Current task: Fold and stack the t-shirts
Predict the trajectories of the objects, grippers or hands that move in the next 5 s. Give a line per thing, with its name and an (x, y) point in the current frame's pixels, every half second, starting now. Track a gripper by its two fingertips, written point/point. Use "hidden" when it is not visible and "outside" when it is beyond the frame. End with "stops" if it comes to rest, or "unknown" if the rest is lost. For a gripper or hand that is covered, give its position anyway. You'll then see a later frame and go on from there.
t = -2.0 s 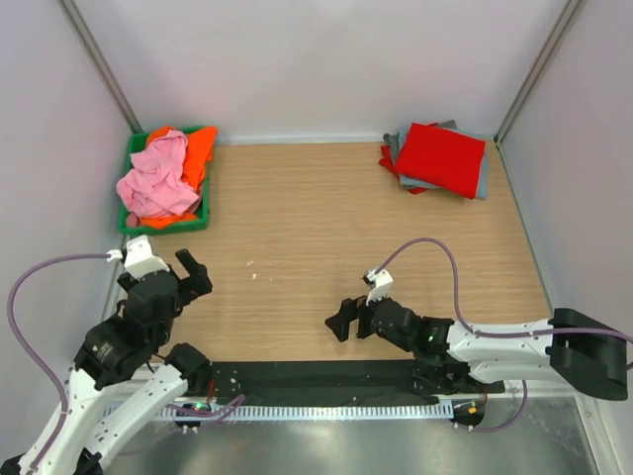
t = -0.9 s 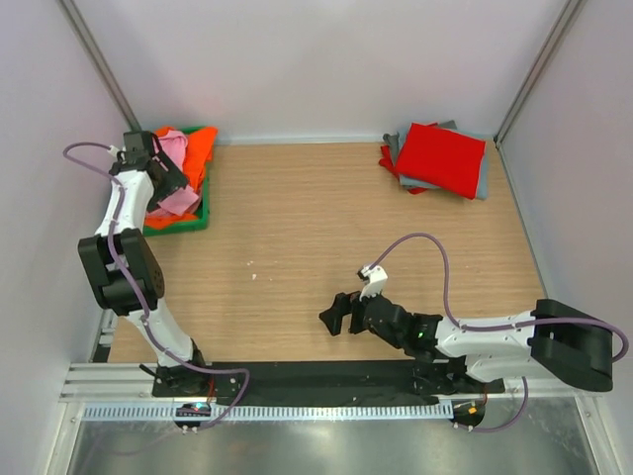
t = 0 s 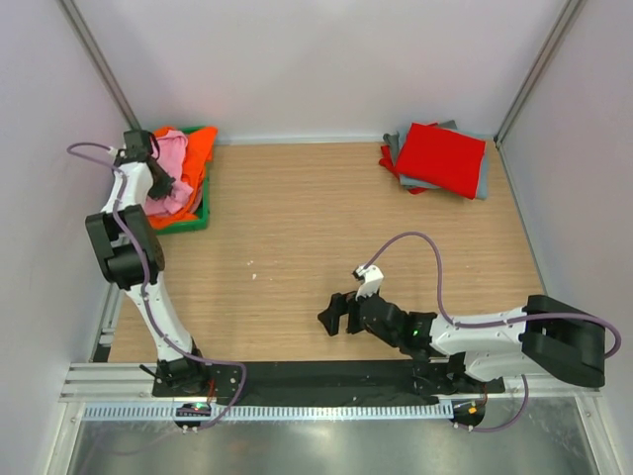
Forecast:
pink t-shirt: (163, 177) (182, 168) (241, 161) (265, 231) (280, 275) (280, 275) (280, 275) (281, 274) (287, 267) (298, 259) (305, 263)
robot's left gripper: (167, 194)/(167, 194) (191, 90)/(192, 89) (197, 120)/(220, 109) (201, 246)/(233, 234) (213, 264)/(238, 250) (202, 269)/(229, 255) (203, 269)/(230, 256) (203, 269)/(230, 256) (207, 269)/(231, 258) (252, 287)/(280, 284) (267, 286)/(300, 287)
robot's right gripper: (319, 315)/(347, 306) (324, 311)/(350, 303) (337, 305)/(361, 299) (339, 293)/(366, 287) (295, 292)/(325, 283) (267, 296)/(287, 289) (276, 287)/(286, 285) (277, 257)/(277, 257) (314, 176)/(314, 176) (344, 153)/(345, 153) (326, 159)/(326, 159)

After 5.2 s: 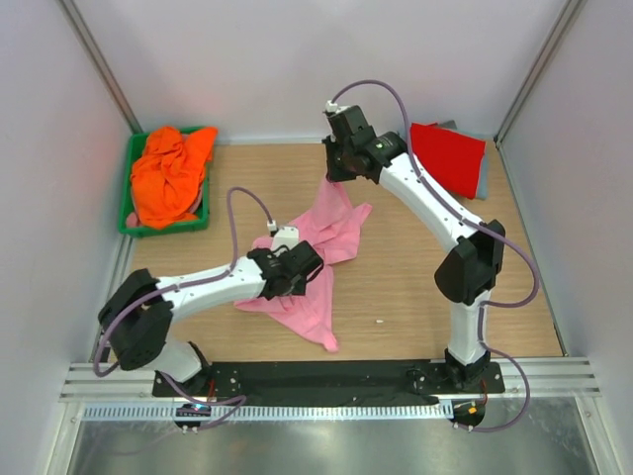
pink t-shirt: (308, 265) (313, 252) (345, 241) (376, 269) (364, 297) (365, 299) (365, 299) (362, 285) (367, 296) (380, 337) (361, 305)
robot's left gripper: (262, 283)/(292, 284) (269, 252)/(269, 252) (246, 236)/(246, 236) (270, 230)/(280, 229) (284, 256)/(298, 257) (291, 307)/(307, 309) (304, 315)/(304, 315) (275, 250)/(275, 250) (180, 245)/(180, 245) (148, 229)/(148, 230) (239, 188)/(242, 189)
robot's right gripper: (332, 175)/(332, 175) (369, 148)/(369, 148) (470, 158)/(470, 158) (415, 168)/(416, 168) (424, 197)/(425, 197) (424, 215)/(424, 215) (424, 215)/(425, 215) (442, 186)/(442, 186) outside outside (404, 130)/(411, 129)

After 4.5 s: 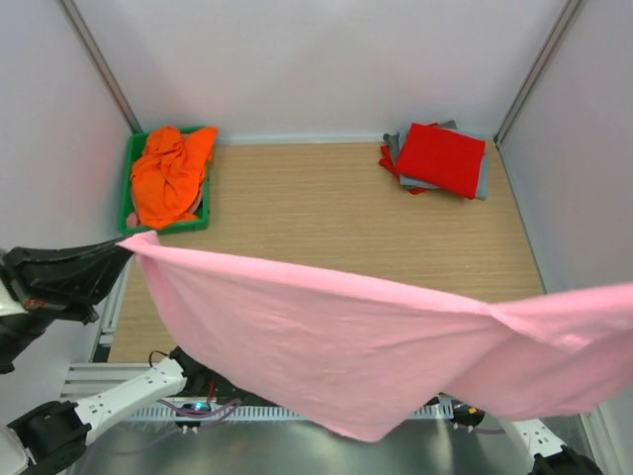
pink t-shirt: (381, 338) (362, 307) (344, 276) (343, 275) (343, 275) (343, 275) (343, 275) (343, 275) (342, 273) (339, 267) (336, 258)
robot's left gripper: (142, 235)/(142, 235) (243, 183)/(244, 183) (227, 190)/(263, 193) (232, 279)/(265, 275) (223, 289)/(255, 285) (223, 290)/(256, 285) (224, 290)/(256, 285) (224, 290)/(256, 285) (221, 292)/(254, 285) (219, 314)/(251, 304) (219, 329)/(243, 319)
robot's right gripper: outside (415, 116)/(417, 116) (392, 153)/(429, 153) (405, 227)/(441, 232) (399, 331)/(423, 335) (396, 349)/(423, 345) (392, 369)/(412, 359) (405, 376)/(416, 368) (405, 351)/(405, 351) (409, 274)/(410, 274) (441, 249)/(442, 250)

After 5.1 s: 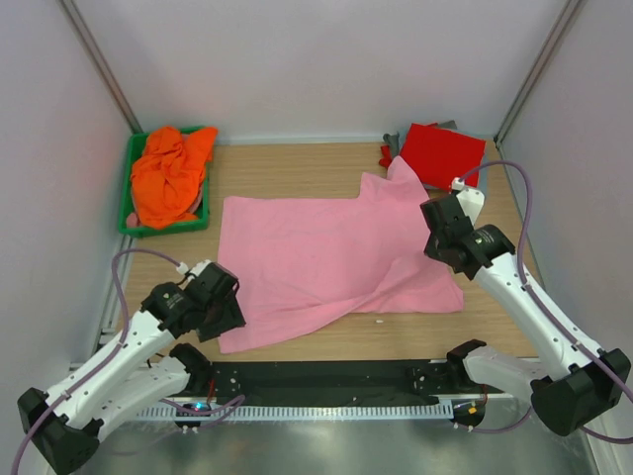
robot's left gripper: (221, 332)/(242, 323) (225, 342)/(245, 335) (220, 348)/(238, 340) (225, 347)/(240, 342) (232, 340)/(246, 336) (226, 354)/(250, 335) (229, 348)/(233, 345) (237, 343)/(237, 343) (233, 312)/(233, 312) (214, 294)/(214, 294) (214, 283)/(214, 283)
robot's right gripper: (438, 248)/(439, 248) (440, 254)/(440, 254) (437, 257)/(438, 258) (436, 257)/(436, 257) (434, 259)/(434, 260) (427, 266)/(427, 266) (425, 265)/(426, 265) (427, 265)/(427, 265) (438, 264)/(439, 264) (443, 252)/(444, 253) (439, 240)/(440, 240)

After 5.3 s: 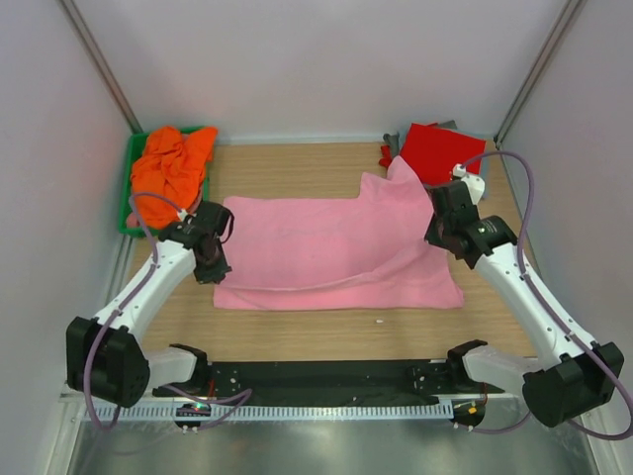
robot's left gripper: (216, 281)/(217, 281) (220, 273)/(220, 273) (206, 280)/(232, 274) (202, 287)/(229, 274) (219, 300)/(241, 287) (227, 313)/(248, 299) (224, 269)/(256, 256) (214, 274)/(247, 267) stops
robot's right gripper: (436, 234)/(437, 234) (434, 227)/(434, 227) (415, 229)/(447, 238) (417, 232)/(449, 246) (399, 277)/(412, 284) (406, 294)/(418, 304) (413, 257)/(430, 269) (405, 246)/(422, 253) (413, 252)/(413, 252) (398, 228)/(419, 236) (403, 245)/(427, 252)

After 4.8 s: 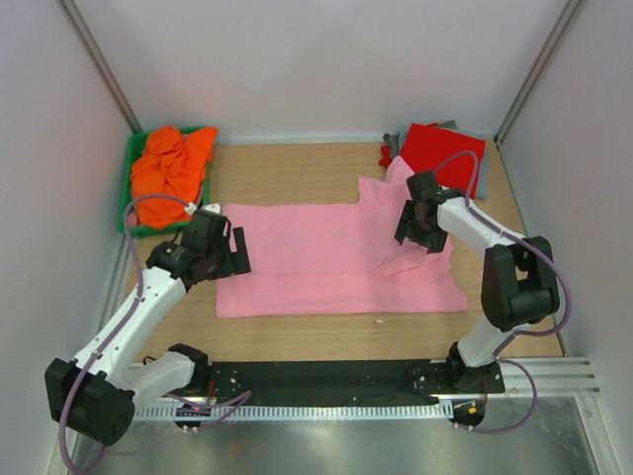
robot's left gripper: (214, 272)/(247, 266) (214, 272)/(247, 265) (214, 272)/(247, 265) (214, 272)/(247, 265) (214, 273)/(247, 266) (215, 273)/(247, 267) (215, 274)/(247, 267) (215, 275)/(248, 269) (218, 279)/(249, 271) (221, 311)/(249, 298) (223, 313)/(249, 299)
robot's right gripper: (402, 243)/(427, 251) (409, 258)/(422, 262) (417, 260)/(419, 261) (406, 237)/(410, 237) (388, 226)/(413, 226) (405, 235)/(426, 240) (411, 240)/(411, 240) (380, 211)/(393, 216) (408, 224)/(435, 236) (423, 281)/(443, 299) (426, 281)/(444, 306)

